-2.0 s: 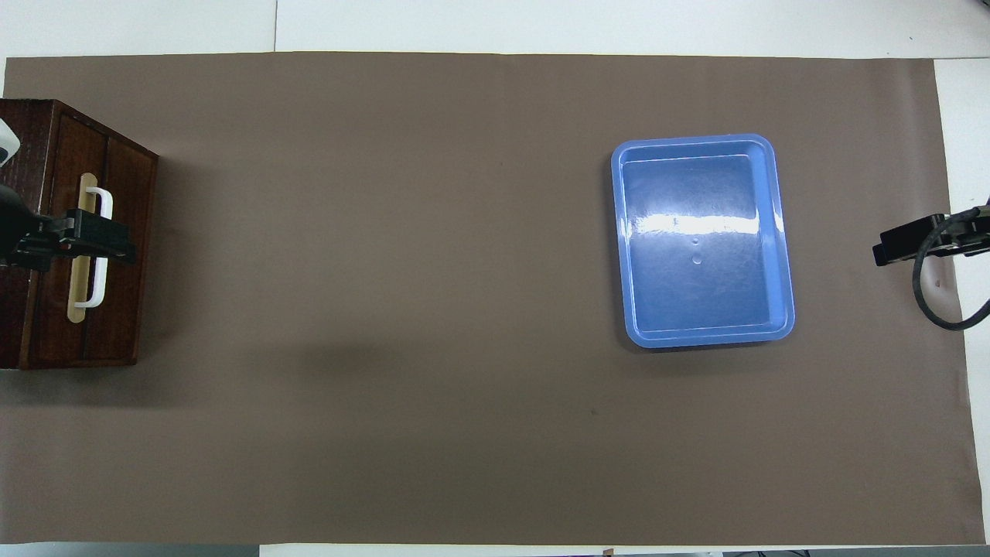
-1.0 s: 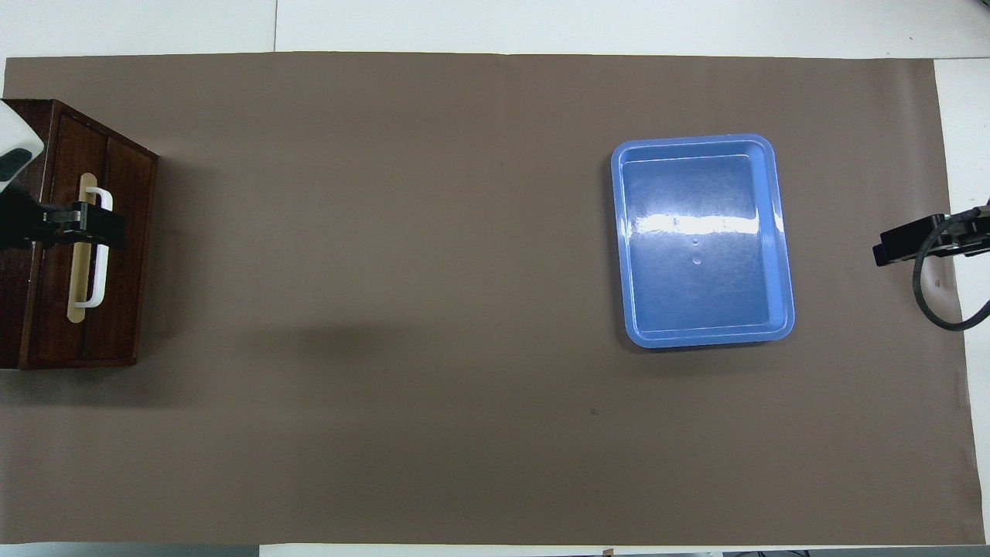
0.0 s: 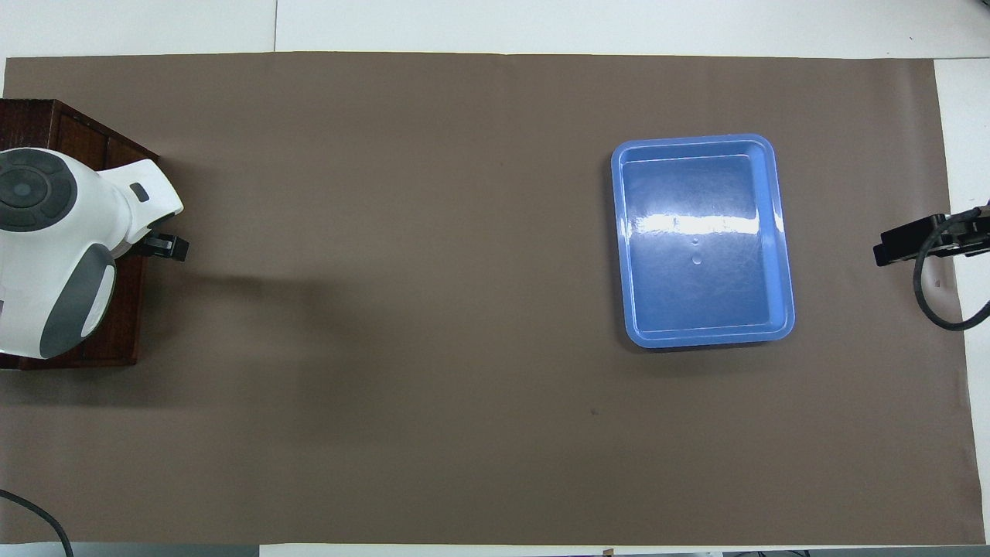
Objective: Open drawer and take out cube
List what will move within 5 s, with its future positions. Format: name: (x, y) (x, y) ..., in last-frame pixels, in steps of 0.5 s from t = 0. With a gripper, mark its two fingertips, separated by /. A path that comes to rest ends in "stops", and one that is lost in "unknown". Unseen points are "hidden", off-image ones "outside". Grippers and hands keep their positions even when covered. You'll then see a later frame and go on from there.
wooden drawer with white handle: (71, 237) (72, 237) (86, 237) (112, 237) stops
yellow cube: hidden hidden hidden hidden hidden (125, 261) (125, 261) (125, 261) (81, 260) (103, 273) (219, 285)
robot's left gripper: (165, 248)/(93, 233) (161, 252)/(92, 237) (197, 247)/(129, 233) (270, 246)/(205, 237) (287, 240)/(220, 239) (134, 188)/(59, 211) (140, 219)/(74, 244) (142, 244)/(93, 264) (99, 241)/(58, 259) (101, 254)/(62, 285) (221, 259)/(201, 299)
robot's right gripper: (964, 246)/(881, 255) (964, 246)/(881, 255) (964, 246)/(881, 255) (964, 246)/(881, 255) (964, 246)/(881, 255) (964, 246)/(882, 255) (963, 246)/(881, 256) (960, 252)/(877, 257) (939, 265)/(857, 256) (875, 294)/(804, 254) (748, 313)/(698, 251)

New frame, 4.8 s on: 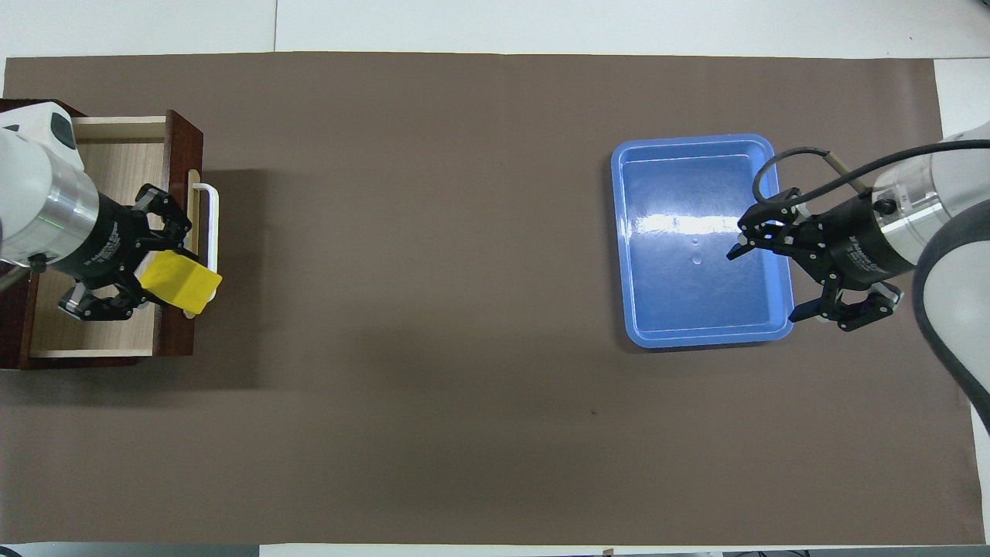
yellow cube: (179, 282) (309, 292) (398, 307) (422, 298) (439, 305) stops
robot's left gripper: (187, 258)/(161, 296) (301, 269)/(297, 311) (383, 290)/(389, 331) (408, 279)/(418, 319) (424, 289)/(435, 328) (424, 290)/(435, 329) (424, 290)/(435, 329) (424, 290)/(435, 329) (424, 290)/(435, 329) stops
robot's right gripper: (788, 311)/(730, 255) (625, 316)/(591, 248) (530, 336)/(509, 268) (517, 333)/(499, 268) (495, 337)/(473, 273) (483, 341)/(460, 277) (471, 334)/(449, 270) (465, 331)/(445, 267) (459, 335)/(439, 272) (446, 324)/(435, 286) (446, 322)/(434, 284)

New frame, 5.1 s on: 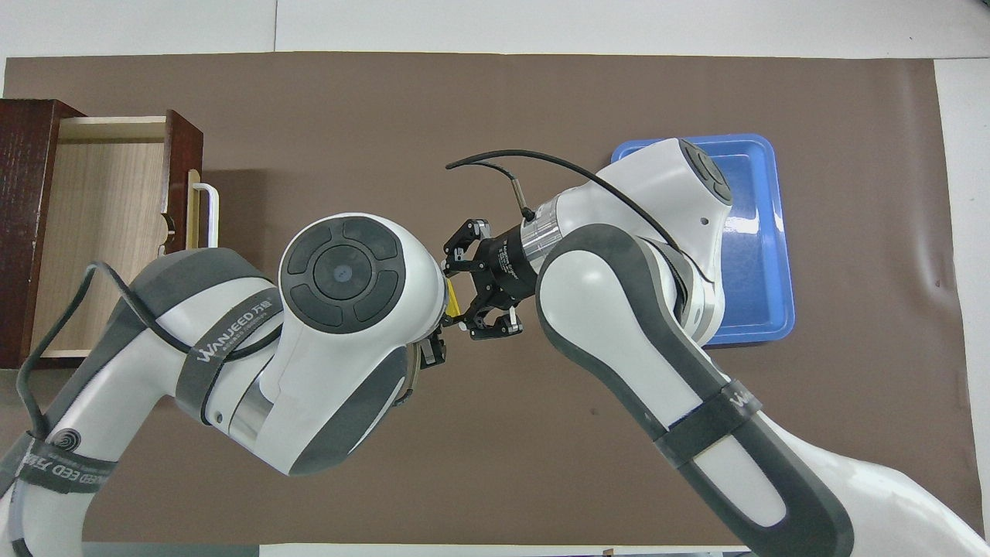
wooden drawer with white handle: (118, 237) (118, 237) (118, 237) (101, 237) (83, 237) (71, 237) stops
yellow cube: (435, 299) (438, 286) (526, 224) (580, 238) (633, 255) (668, 269) stops
robot's left gripper: (418, 283)/(430, 325) (350, 241)/(368, 307) (248, 224)/(249, 288) (166, 208)/(159, 271) (70, 206)/(61, 270) (99, 208)/(79, 272) (134, 235)/(62, 280) (137, 239)/(59, 259) (145, 240)/(65, 251) (131, 239)/(50, 249) (128, 229)/(47, 238)
robot's right gripper: (446, 321)/(434, 283) (447, 308)/(436, 269) (528, 250)/(521, 212) (638, 245)/(630, 211) (665, 278)/(656, 246) (670, 287)/(663, 257) (672, 293)/(663, 256) (681, 294)/(667, 240) (755, 284)/(727, 219) (870, 275)/(805, 232) (987, 237)/(897, 241)

